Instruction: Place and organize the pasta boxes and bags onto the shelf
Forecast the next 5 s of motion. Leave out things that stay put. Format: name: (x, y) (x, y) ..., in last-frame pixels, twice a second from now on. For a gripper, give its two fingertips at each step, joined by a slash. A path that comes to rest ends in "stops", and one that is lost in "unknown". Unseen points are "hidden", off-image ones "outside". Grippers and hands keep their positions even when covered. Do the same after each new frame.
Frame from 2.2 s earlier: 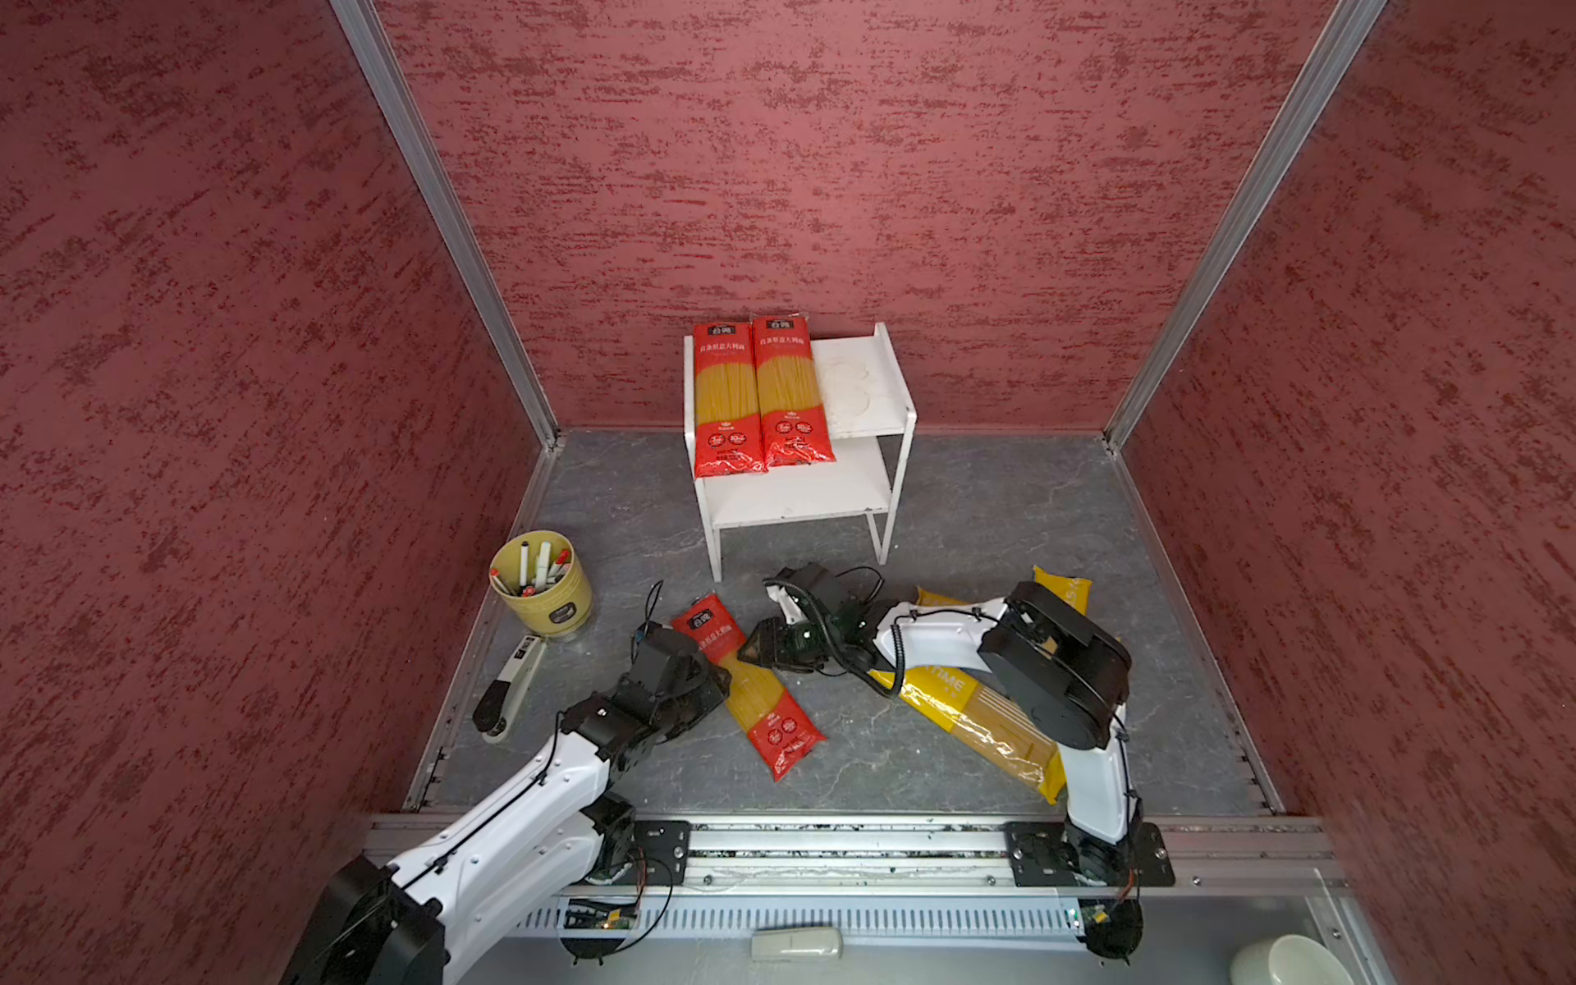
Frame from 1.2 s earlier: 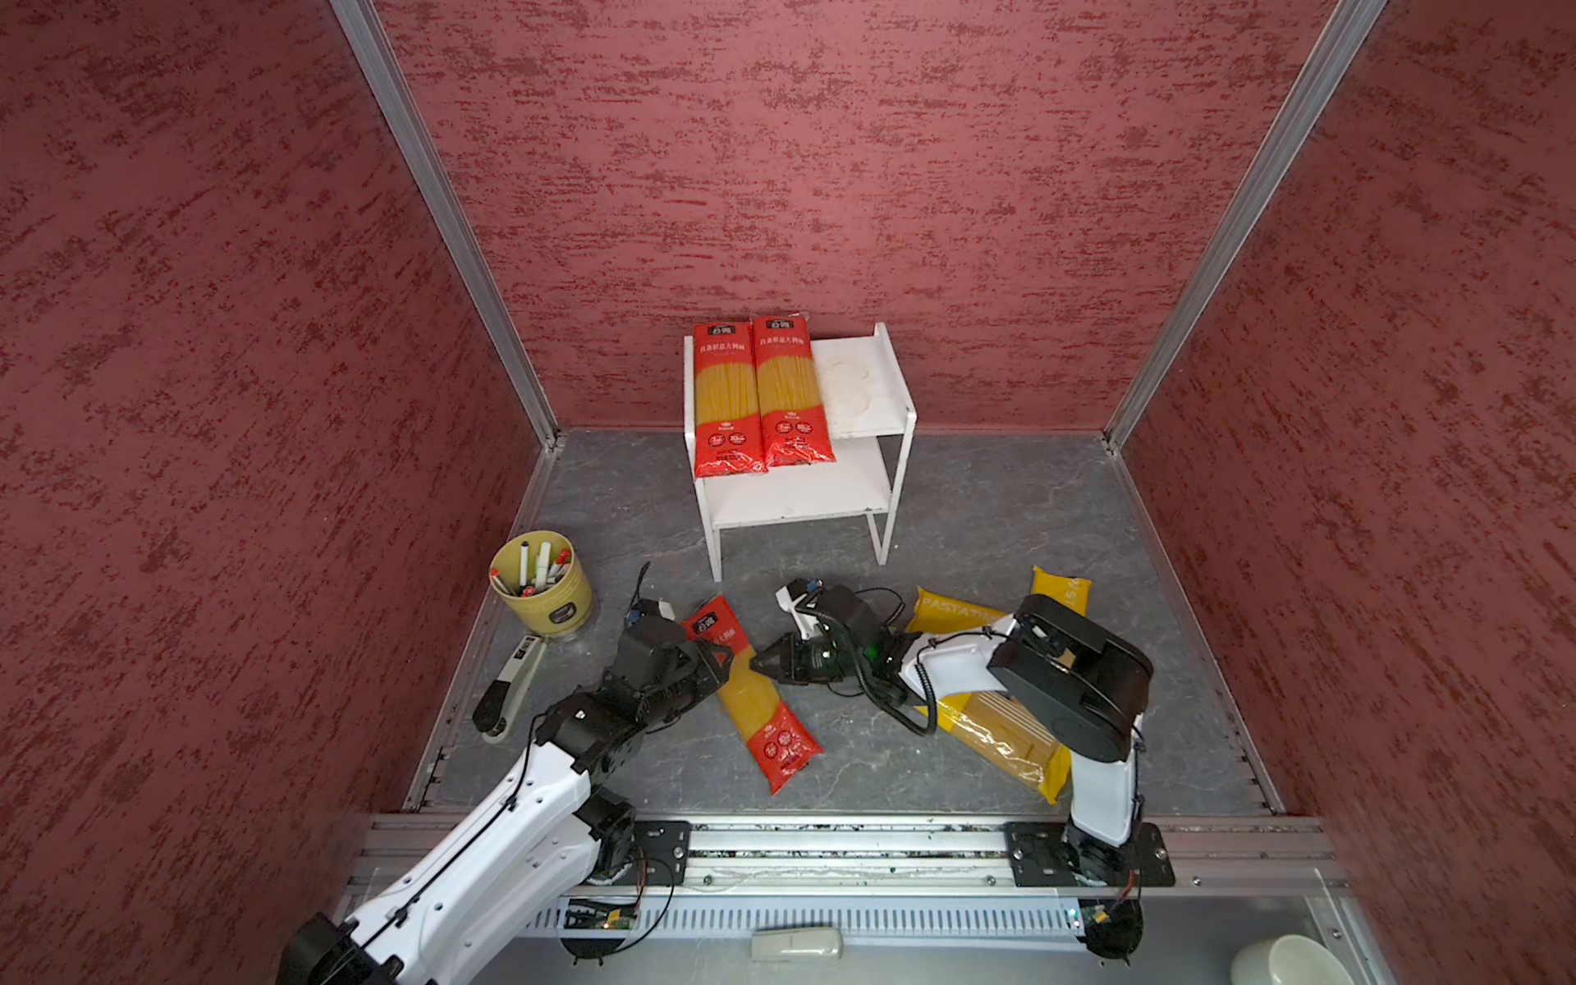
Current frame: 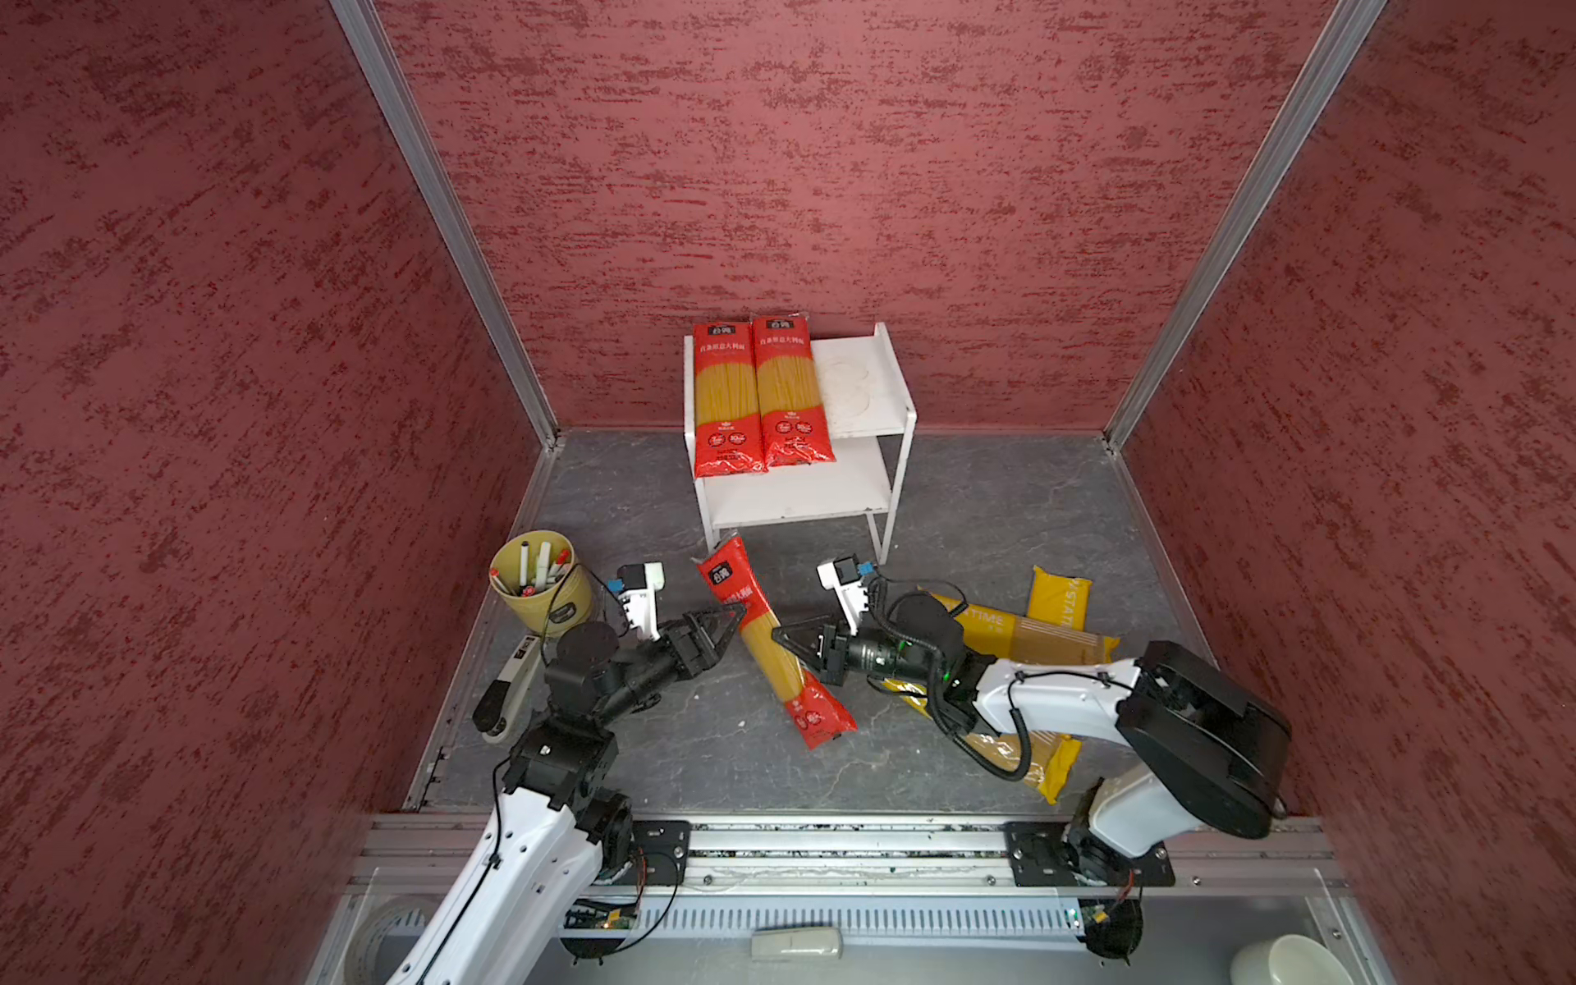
red spaghetti bag: (776, 643) (755, 596) (756, 568) (774, 558) (779, 566) (785, 563) (791, 560) (790, 567) (788, 590) (788, 583) (788, 560)
robot's left gripper: (721, 617)/(743, 609) (731, 589)/(747, 593) (743, 548)/(759, 566) (758, 537)/(765, 547) (769, 532)/(784, 556) (779, 518)/(790, 538) (790, 519)/(799, 532) (789, 521)/(800, 528) (790, 543)/(800, 548) (790, 536)/(799, 540) (785, 511)/(795, 515)
robot's right gripper: (772, 634)/(772, 633) (758, 598)/(758, 597) (765, 569)/(765, 569) (784, 563)/(784, 562) (786, 568)/(786, 568) (799, 560)/(799, 559) (801, 557)/(801, 557) (800, 553)/(800, 551) (802, 552)/(803, 543) (809, 552)/(811, 539) (828, 574)/(834, 555)

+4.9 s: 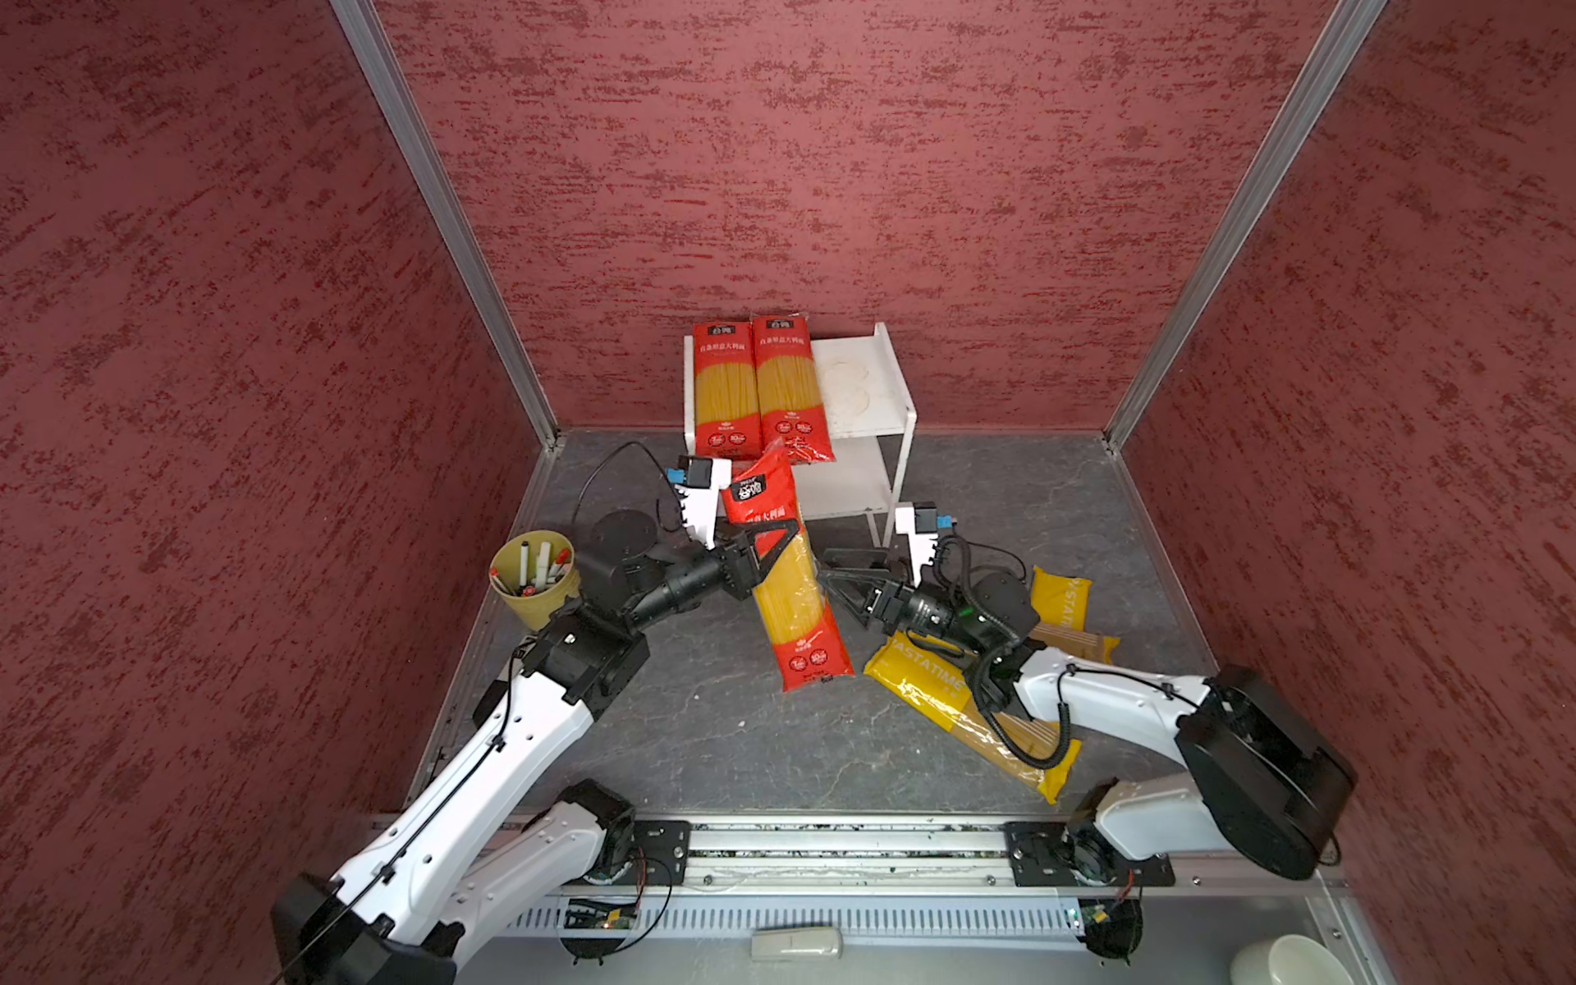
red spaghetti bag: (788, 569) (790, 525) (795, 490) (808, 478) (821, 460) (836, 422) (866, 378) (865, 385) (869, 394) (852, 382) (855, 382)
robot's left gripper: (786, 521)/(796, 525) (778, 464)/(789, 465) (779, 435)/(790, 432) (786, 424)/(797, 420) (800, 410)/(813, 404) (778, 402)/(809, 386) (758, 436)/(792, 425) (755, 494)/(796, 492) (775, 544)/(816, 543) (782, 558)/(823, 557) (785, 559)/(826, 558)
robot's right gripper: (821, 570)/(826, 552) (833, 589)/(836, 573) (841, 574)/(836, 561) (835, 566)/(831, 556) (843, 543)/(842, 540) (845, 509)/(846, 507) (869, 432)/(872, 435) (861, 431)/(867, 438) (876, 432)/(884, 443) (847, 425)/(854, 437) (878, 432)/(882, 442)

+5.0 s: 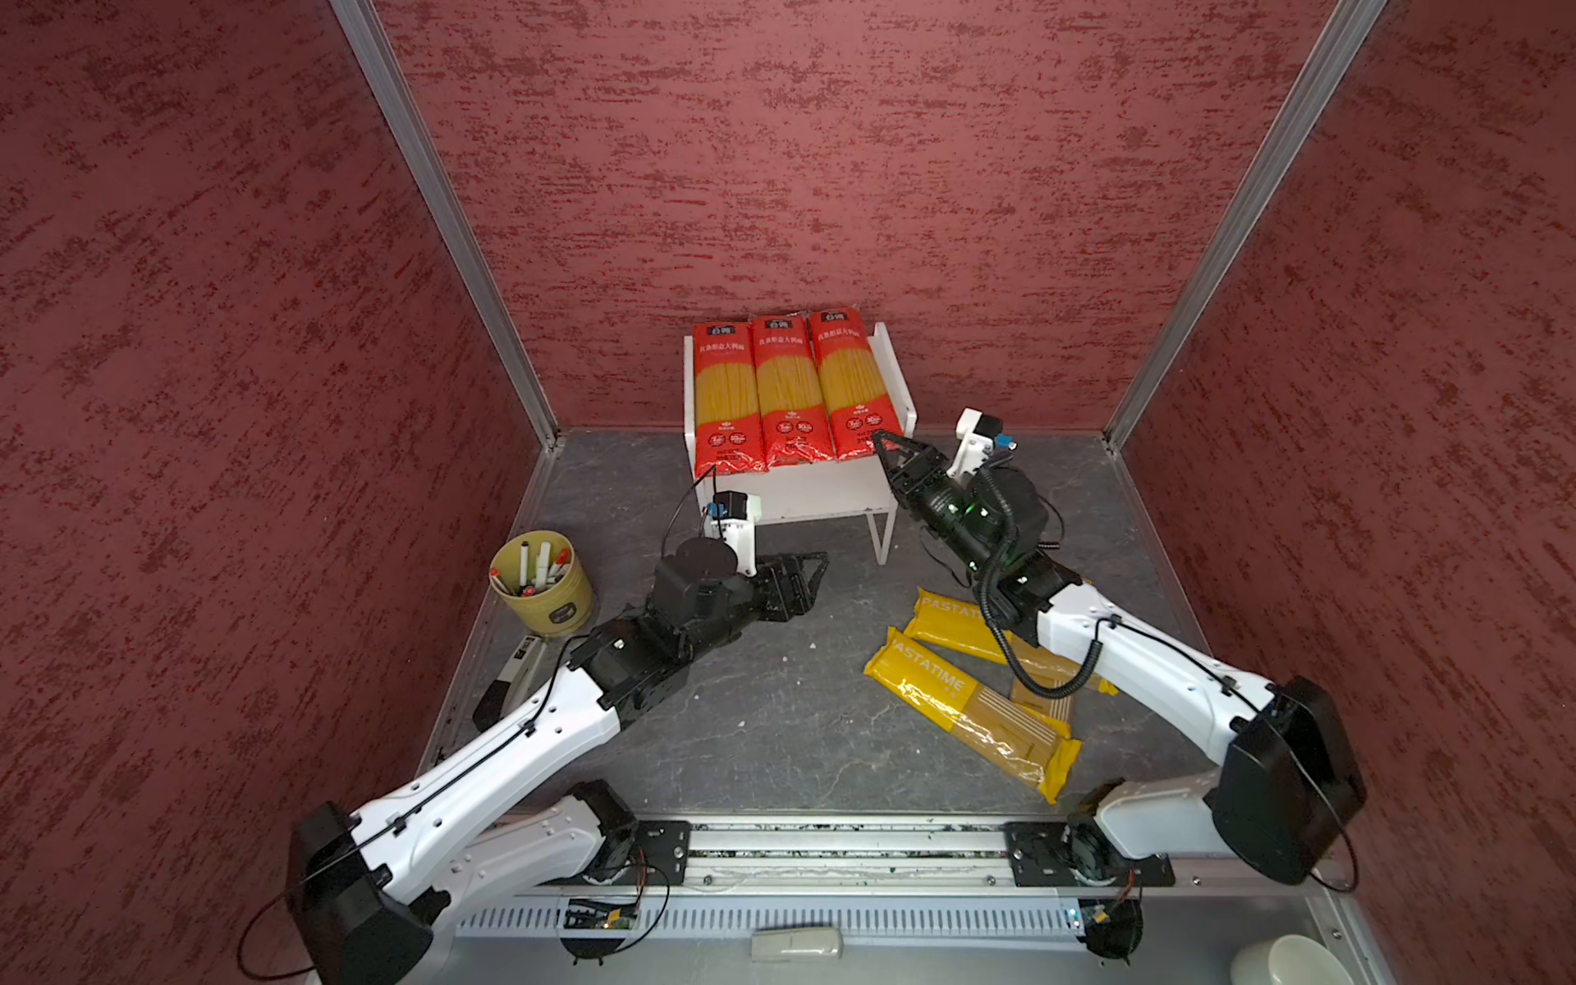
yellow spaghetti bag: (973, 714) (973, 714) (973, 714) (973, 714) (973, 714) (971, 717) (972, 718) (975, 717) (975, 714) (943, 709) (936, 712)
robot's left gripper: (785, 559)/(826, 558) (781, 566)/(822, 568) (797, 596)/(838, 613) (809, 642)/(852, 663) (794, 636)/(838, 650) (787, 647)/(827, 657) (818, 678)/(852, 686) (852, 676)/(875, 682) (868, 678)/(869, 678) (839, 662)/(839, 662) (773, 609)/(774, 609)
robot's right gripper: (878, 432)/(882, 442) (868, 438)/(874, 451) (895, 527)/(906, 540) (894, 648)/(915, 660) (864, 654)/(885, 665) (831, 629)/(853, 638) (893, 616)/(918, 627) (899, 624)/(923, 635) stops

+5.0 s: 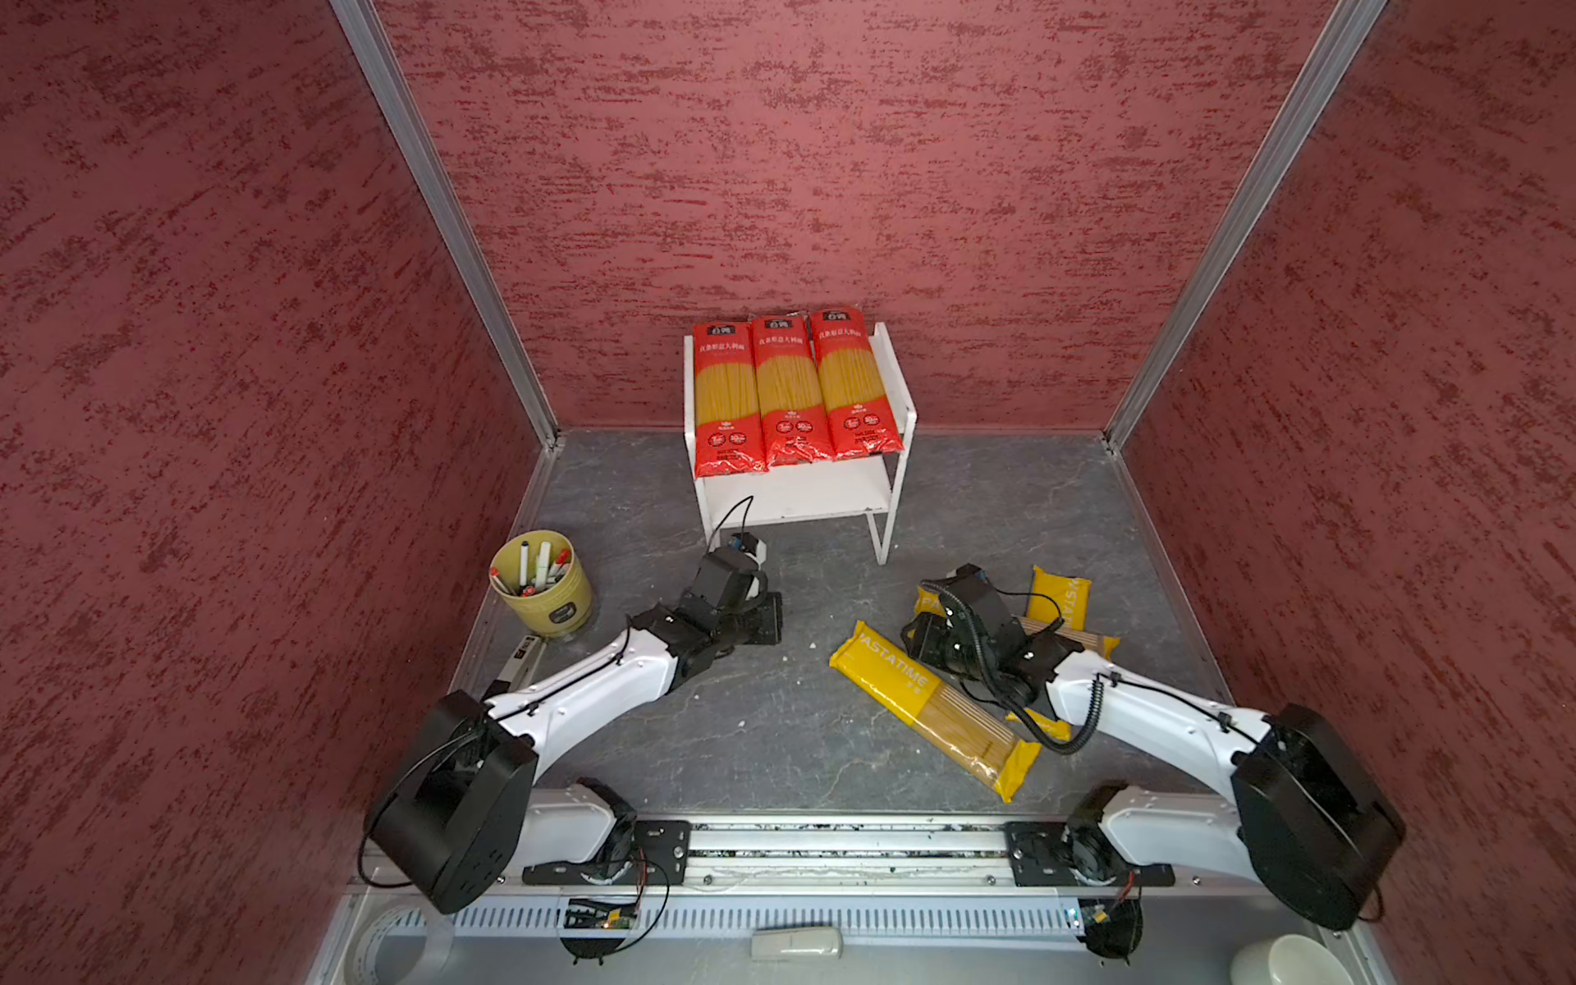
yellow spaghetti bag: (936, 712) (938, 709) (911, 720) (857, 704) (843, 704) (814, 703) (802, 698) (801, 694) (806, 689) (818, 674) (829, 642)
robot's left gripper: (779, 611)/(782, 611) (843, 701)/(866, 707) (845, 711)/(863, 714) (792, 661)/(815, 659) (787, 713)/(821, 710) (781, 682)/(793, 678) (779, 675)/(789, 672) (779, 671)/(789, 668) (774, 658)/(786, 654) stops
robot's right gripper: (903, 634)/(930, 644) (918, 675)/(953, 685) (877, 678)/(894, 683) (844, 654)/(866, 663) (850, 677)/(873, 686) (806, 673)/(822, 684) (804, 674)/(815, 682) (807, 675)/(810, 678) (812, 671)/(815, 673) (822, 652)/(825, 653) (828, 634)/(831, 634)

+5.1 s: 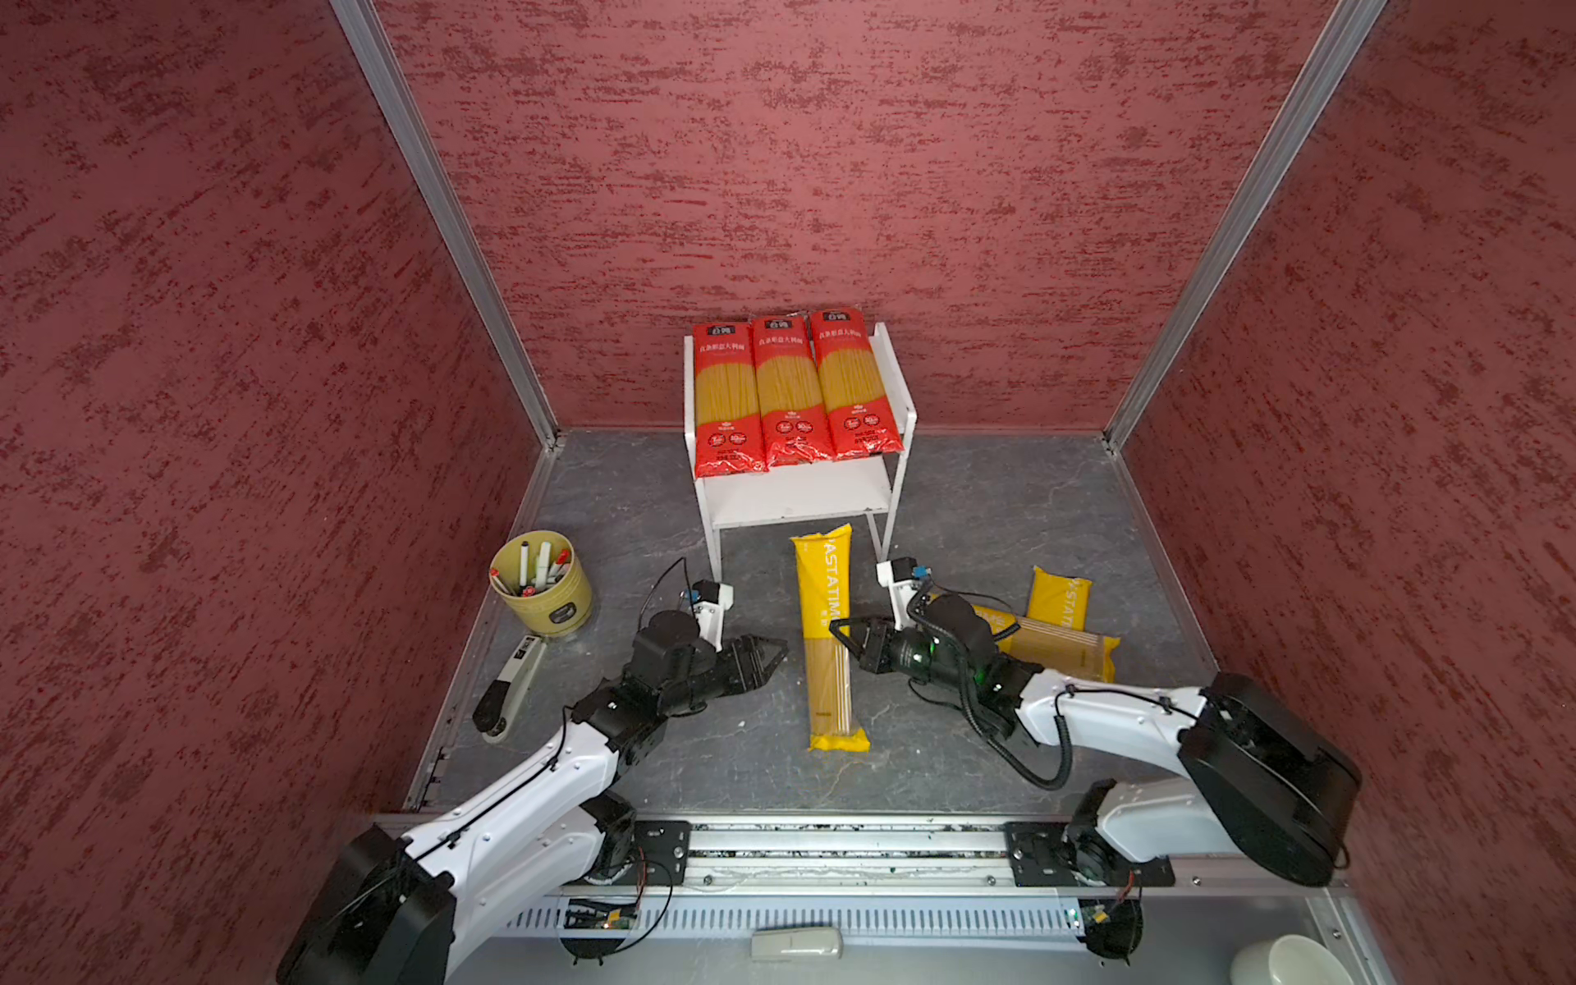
yellow spaghetti bag: (830, 638) (832, 624) (826, 613) (823, 613) (820, 615) (811, 631) (803, 623) (795, 615) (789, 597) (785, 564) (785, 559)
robot's left gripper: (765, 652)/(788, 647) (790, 645)/(817, 657) (805, 646)/(829, 666) (818, 647)/(834, 665) (820, 654)/(830, 667) (810, 674)/(821, 683) (805, 676)/(815, 683) (803, 685)/(811, 688) (800, 634)/(806, 633) (796, 597)/(801, 595) (797, 592)/(801, 589)

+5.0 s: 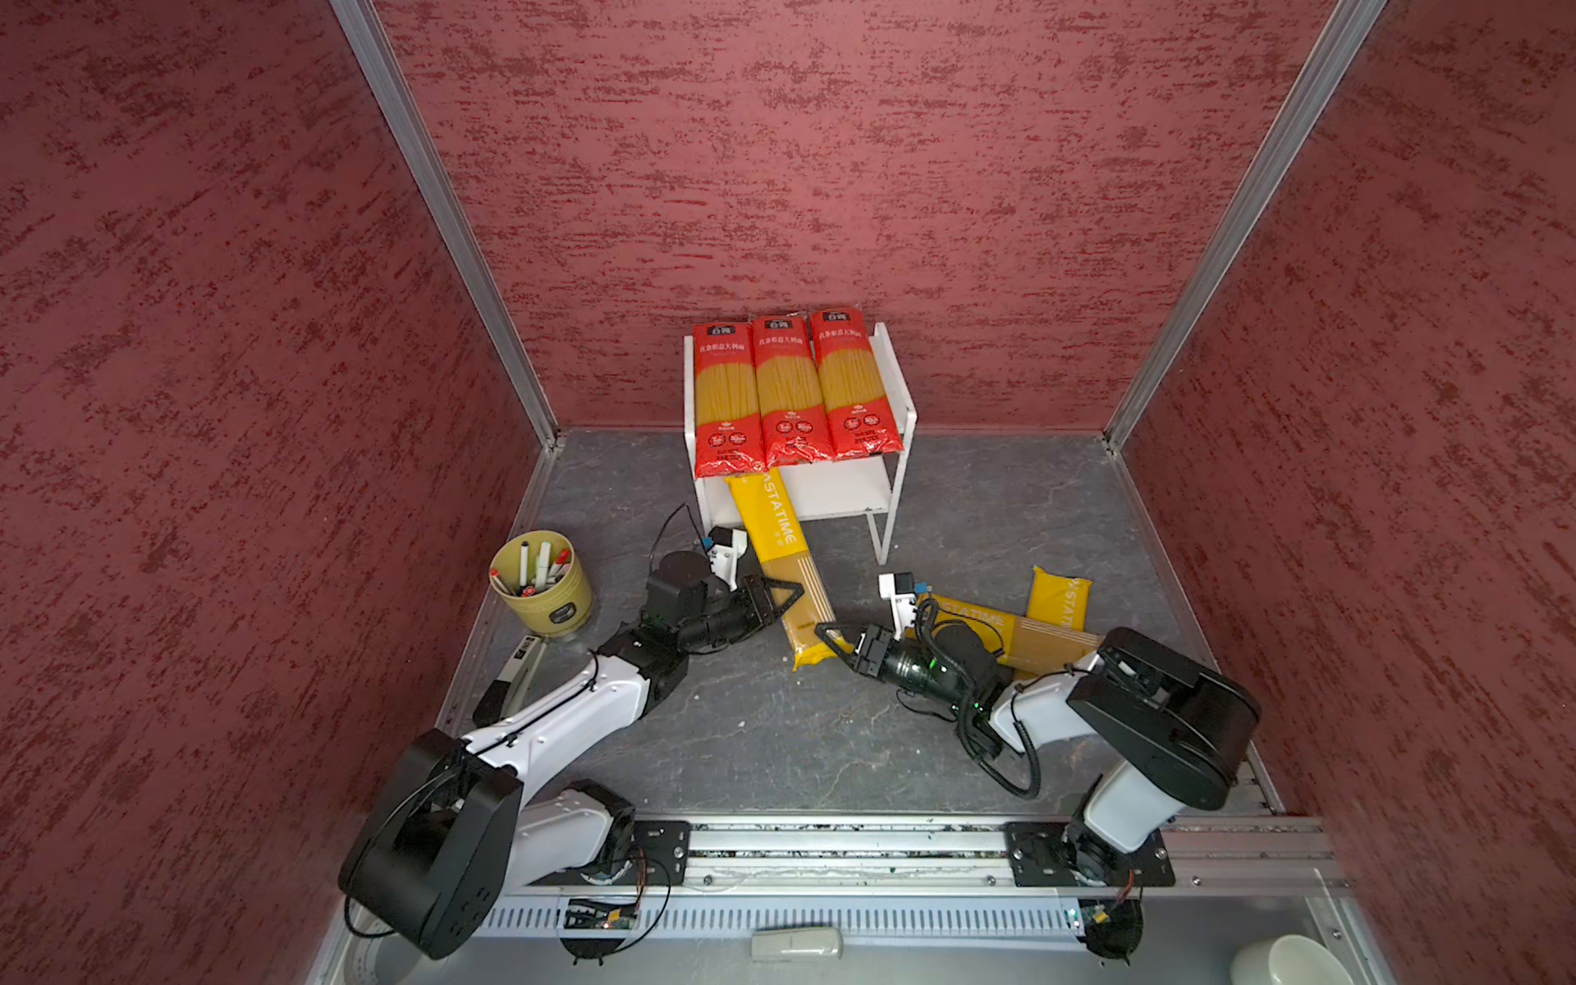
yellow spaghetti bag: (785, 559) (788, 547) (783, 537) (773, 514) (766, 488) (768, 488) (761, 484) (750, 480) stops
robot's left gripper: (797, 592)/(801, 589) (793, 586)/(800, 581) (770, 587)/(786, 575) (728, 625)/(750, 612) (721, 635)/(744, 621) (728, 637)/(751, 623) (731, 639)/(755, 625) (731, 638)/(755, 624) (730, 637)/(755, 624) (732, 638)/(757, 626) (755, 648)/(785, 645)
robot's right gripper: (816, 629)/(823, 633) (820, 620)/(822, 623) (820, 605)/(821, 607) (799, 554)/(800, 557) (786, 537)/(792, 546) (785, 549)/(793, 562) (781, 554)/(784, 559) (763, 539)/(764, 542) (763, 543)/(766, 547) (757, 540)/(761, 547) (783, 553)/(791, 563)

